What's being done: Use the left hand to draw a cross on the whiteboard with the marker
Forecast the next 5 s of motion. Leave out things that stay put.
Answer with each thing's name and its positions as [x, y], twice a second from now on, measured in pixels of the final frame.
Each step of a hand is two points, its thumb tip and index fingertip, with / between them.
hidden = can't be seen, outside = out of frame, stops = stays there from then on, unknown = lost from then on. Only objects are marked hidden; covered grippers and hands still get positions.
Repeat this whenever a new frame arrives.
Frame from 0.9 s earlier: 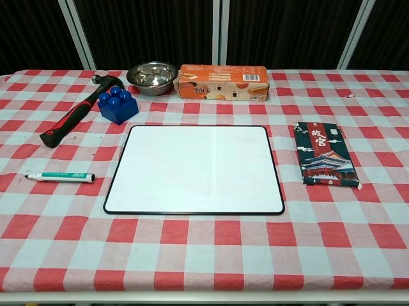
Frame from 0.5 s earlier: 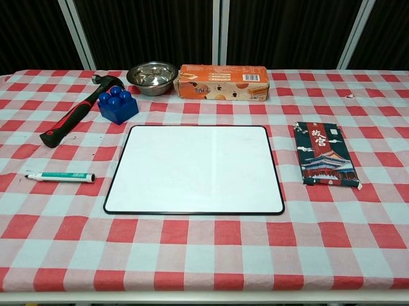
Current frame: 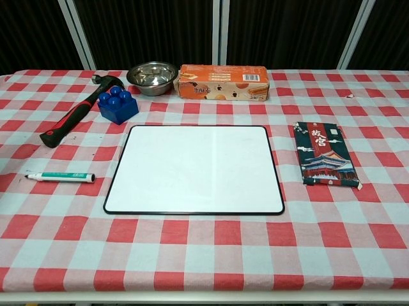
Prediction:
green and white marker: [61, 177] [61, 177] [61, 177] [61, 177] [61, 177] [61, 173] [111, 129] [148, 125] [159, 139] [169, 148] [195, 145]
left robot hand: outside [43, 163]/[56, 147] [58, 178]/[72, 160] [67, 183]/[78, 166] [70, 184]/[77, 170] [75, 178]/[78, 165] [119, 130]/[120, 118] [154, 125]/[156, 113] [166, 141]/[169, 127] [175, 149]/[178, 136] [202, 148]/[205, 134]

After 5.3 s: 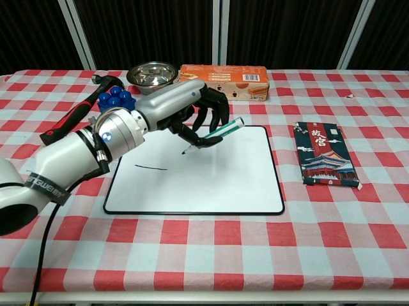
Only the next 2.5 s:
green and white marker: [214, 136] [183, 144] [176, 157] [182, 153] [182, 144] [137, 135]
left robot hand: [221, 138]/[225, 124] [190, 145]/[193, 131] [184, 158]/[187, 145] [191, 153]/[193, 140] [191, 144]/[193, 131] [146, 136]/[149, 124]

